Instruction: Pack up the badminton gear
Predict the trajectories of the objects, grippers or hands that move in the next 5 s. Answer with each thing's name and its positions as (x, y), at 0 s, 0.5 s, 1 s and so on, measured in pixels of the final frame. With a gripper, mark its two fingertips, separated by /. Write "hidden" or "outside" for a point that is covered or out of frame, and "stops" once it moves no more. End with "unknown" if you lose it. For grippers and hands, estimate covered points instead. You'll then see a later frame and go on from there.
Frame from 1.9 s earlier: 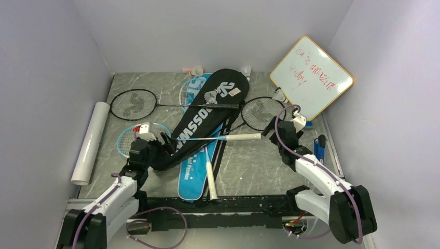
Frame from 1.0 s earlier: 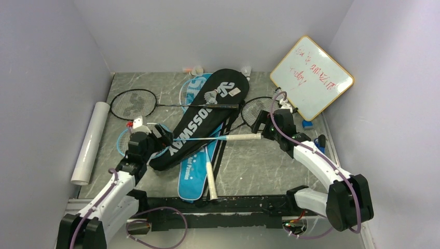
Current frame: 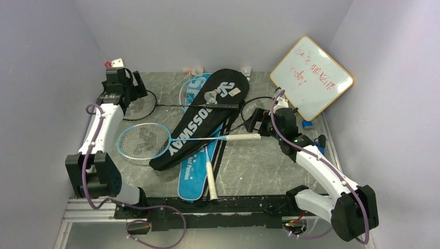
white shuttlecock tube: (90, 143) (90, 143) (90, 143) (90, 143) (105, 134) (125, 123) (145, 112) (164, 101) (168, 107) (173, 113) (177, 118)
blue racket with white grip: (180, 140) (180, 140) (180, 140) (180, 140) (192, 138) (208, 135) (223, 133) (239, 130) stops
robot's left gripper: (123, 97)/(142, 91) (116, 110)/(136, 113) (103, 120)/(122, 121) (91, 122)/(110, 123) (87, 130)/(102, 130) (89, 115)/(103, 113) (134, 90)/(148, 89) (161, 95)/(173, 100) (183, 120)/(191, 132) (188, 128)/(195, 141) (190, 129)/(196, 143)
robot's right gripper: (244, 123)/(261, 125) (242, 125)/(259, 127) (240, 128)/(257, 129) (240, 128)/(259, 128) (241, 128)/(260, 128) (241, 129)/(259, 129) (240, 130)/(259, 130) (232, 123)/(251, 122) (221, 125)/(233, 120) (217, 128)/(223, 125) (217, 129)/(218, 128)

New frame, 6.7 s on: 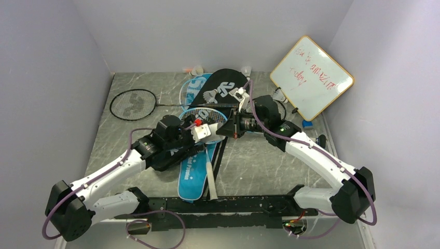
white shuttlecock tube: (191, 138) (191, 139) (190, 140) (190, 141) (190, 141) (190, 142) (189, 140) (188, 139) (176, 127) (168, 120) (168, 120)
robot's left gripper: (199, 127)/(206, 145) (200, 131)/(204, 146) (196, 134)/(200, 149) (197, 135)/(200, 149) (197, 135)/(200, 150) (198, 136)/(201, 151) (200, 134)/(203, 149) (192, 131)/(197, 145) (167, 116)/(178, 127) (162, 114)/(175, 125) (163, 114)/(176, 124)
robot's right gripper: (217, 132)/(217, 132) (220, 134)/(221, 134) (233, 127)/(234, 127) (219, 139)/(223, 138) (215, 142)/(217, 141) (216, 141)/(216, 141) (219, 139)/(220, 139) (231, 130)/(231, 130) (243, 146)/(246, 146) (231, 124)/(241, 123) (214, 101)/(225, 99)

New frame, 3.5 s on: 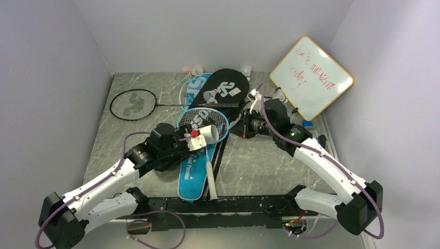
white shuttlecock tube: (188, 139) (176, 127) (168, 120) (168, 120) (168, 120) (167, 120) (168, 120) (173, 122) (177, 127) (182, 132) (187, 136)
white shuttlecock: (210, 97) (210, 97) (210, 97) (210, 97) hidden hidden hidden (217, 79) (218, 99) (218, 119) (211, 130)
robot's left gripper: (193, 131)/(197, 145) (167, 116)/(179, 127) (162, 114)/(175, 125) (163, 114)/(176, 124) (163, 114)/(176, 124) (162, 114)/(174, 124) (162, 114)/(175, 124) (170, 115)/(181, 126) (184, 121)/(192, 134) (189, 123)/(196, 138) (193, 127)/(199, 143)
robot's right gripper: (230, 130)/(230, 130) (243, 146)/(246, 146) (232, 125)/(241, 124) (214, 102)/(225, 100) (207, 97)/(218, 94) (211, 95)/(218, 93) (215, 91)/(215, 91) (224, 78)/(224, 78) (235, 100)/(235, 100) (228, 118)/(228, 118) (214, 130)/(215, 129)

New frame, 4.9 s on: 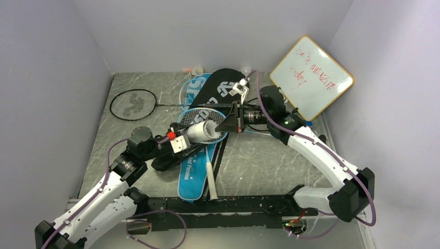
white shuttlecock tube: (187, 136) (188, 136) (187, 136) (187, 137) (184, 134) (177, 126) stops
robot's left gripper: (193, 126)/(198, 142) (193, 128)/(199, 143) (193, 128)/(198, 143) (193, 128)/(198, 143) (193, 128)/(198, 143) (170, 118)/(181, 129) (168, 118)/(180, 128) (169, 118)/(180, 129) (169, 118)/(180, 129) (169, 118)/(180, 129) (174, 119)/(184, 131)
robot's right gripper: (216, 129)/(216, 129) (212, 130)/(215, 128) (216, 127)/(222, 123) (214, 132)/(220, 127) (208, 133)/(216, 128) (226, 108)/(240, 107) (268, 93)/(280, 101) (270, 91)/(281, 97) (273, 95)/(282, 101) (281, 98)/(281, 98) (260, 80)/(260, 80)

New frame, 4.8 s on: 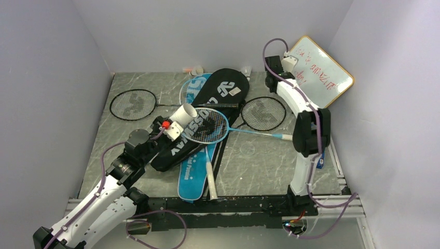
white shuttlecock tube: (173, 124) (178, 128) (181, 129) (183, 131) (184, 133) (184, 134) (185, 134) (178, 127) (172, 123) (176, 126) (183, 131)
white shuttlecock: hidden (214, 86) (214, 100) (209, 117) hidden hidden (204, 127) hidden hidden hidden hidden
robot's left gripper: (170, 118)/(181, 129) (179, 120)/(188, 133) (181, 120)/(190, 134) (182, 120)/(191, 135) (185, 122)/(193, 137) (188, 125)/(195, 140) (188, 125)/(195, 140) (175, 118)/(186, 130) (167, 116)/(179, 127) (166, 116)/(178, 126) (185, 123)/(193, 137)
robot's right gripper: (276, 86)/(276, 86) (235, 73)/(235, 73) (217, 102)/(217, 102) (217, 115)/(217, 115) (209, 123)/(213, 120) (200, 131)/(205, 127) (202, 125)/(212, 118) (213, 113)/(225, 106) (216, 108)/(231, 105) (206, 106)/(219, 103) (214, 107)/(223, 103)

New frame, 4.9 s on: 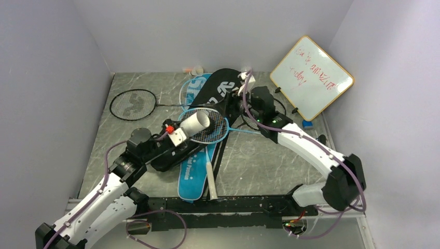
white shuttlecock tube: (182, 131) (188, 137) (189, 138) (187, 137) (186, 137) (185, 137) (184, 136) (184, 135) (184, 134) (182, 133) (181, 128)
translucent round tube lid: (197, 71) (197, 71) (197, 71) (197, 71) hidden hidden hidden hidden hidden (190, 63) (194, 70)
robot's left gripper: (183, 123)/(192, 136) (192, 128)/(197, 144) (194, 130)/(199, 146) (189, 122)/(200, 141) (189, 89)/(207, 93) (187, 79)/(202, 77) (191, 81)/(204, 79) (191, 78)/(203, 74) (193, 75)/(198, 73) (188, 69)/(188, 69) (191, 68)/(191, 68)
robot's right gripper: (214, 106)/(224, 102) (216, 122)/(221, 118) (215, 129)/(218, 127) (221, 130)/(221, 130) (230, 141)/(230, 141) (230, 139)/(230, 139) (229, 138)/(229, 138) (227, 138)/(227, 138) (226, 138)/(226, 138) (224, 137)/(224, 137) (221, 136)/(221, 136)

